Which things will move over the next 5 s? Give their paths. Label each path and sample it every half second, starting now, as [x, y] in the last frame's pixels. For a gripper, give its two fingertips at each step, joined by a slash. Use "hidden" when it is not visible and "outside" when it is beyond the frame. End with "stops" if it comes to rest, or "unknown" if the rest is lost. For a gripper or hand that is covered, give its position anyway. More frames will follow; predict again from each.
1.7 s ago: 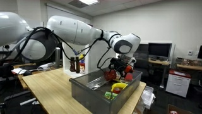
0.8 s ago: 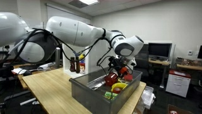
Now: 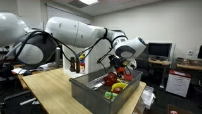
gripper: [115, 78]/[110, 69] [114, 77]/[111, 68] [114, 76]/[111, 67] [114, 76]/[111, 67] [114, 77]/[111, 68] [114, 78]/[113, 69] [116, 80]/[115, 71] [116, 81]/[117, 72] [117, 82]/[118, 74] [118, 85]/[120, 76] [119, 85]/[121, 77]

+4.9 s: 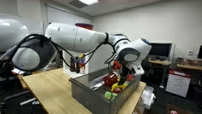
yellow banana: [119, 86] [119, 86] [119, 86] [119, 86] [119, 86] [119, 86] [118, 86] [117, 86] [117, 86] [119, 84] [120, 82]
gripper: [119, 85]/[121, 77] [120, 86]/[122, 78] [120, 86]/[122, 79] [119, 88]/[121, 81] [119, 88]/[122, 82] [118, 90]/[121, 84] [118, 91]/[120, 86] [118, 91]/[120, 88] [119, 90]/[120, 88] [119, 88]/[120, 85] [119, 86]/[119, 83]

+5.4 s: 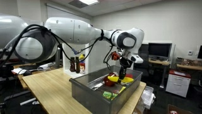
yellow banana: [121, 79] [124, 76] [125, 71] [123, 67] [122, 65] [122, 65] [121, 64] [121, 65] [121, 66] [122, 66] [124, 64]
gripper: [119, 83]/[119, 80] [122, 79]/[122, 77] [124, 75]/[124, 74] [122, 70]/[122, 69] [121, 68]/[121, 67] [121, 67]/[120, 67] [120, 69]/[120, 68] [120, 70]/[120, 69] [121, 70]/[120, 69] [121, 70]/[120, 69] [124, 68]/[123, 68]

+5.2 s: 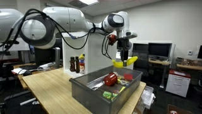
yellow banana: [125, 63] [127, 60] [127, 59] [128, 57] [131, 55] [132, 49] [132, 43] [131, 39] [130, 35] [132, 33] [133, 32]
gripper: [125, 66]/[124, 66] [128, 64]/[127, 64] [127, 63]/[125, 62] [127, 61]/[125, 60] [130, 59]/[128, 58] [133, 54]/[130, 53] [133, 46]/[130, 47] [132, 42]/[130, 43] [132, 38]/[129, 39] [134, 36]/[131, 37] [134, 36]/[132, 37]

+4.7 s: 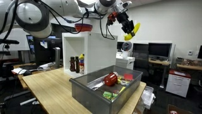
yellow banana: [133, 32] [133, 32] [133, 32] [132, 32] [130, 33] [129, 32] [129, 28] [130, 20] [128, 14] [122, 10] [116, 10]
gripper: [134, 36]/[132, 37] [134, 36]/[132, 37] [134, 36]/[132, 37] [134, 36]/[132, 37] [132, 36]/[129, 37] [129, 36]/[127, 37] [131, 31]/[128, 32] [132, 24]/[129, 26] [130, 17]/[127, 19] [125, 12]/[122, 15] [118, 12]/[115, 15]

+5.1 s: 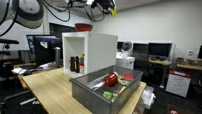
yellow banana: [114, 10] [111, 10] [110, 10] [109, 10] [108, 12] [106, 14] [102, 15] [98, 16] [94, 17] [90, 19] [87, 20]
gripper: [117, 13]/[114, 16] [113, 12]/[110, 15] [111, 10]/[109, 13] [112, 9]/[109, 13] [111, 11]/[108, 14] [107, 15]/[105, 18] [104, 16]/[102, 18] [99, 16]/[96, 18] [95, 18]/[93, 19] [91, 20]/[88, 22] [88, 21]/[85, 22]

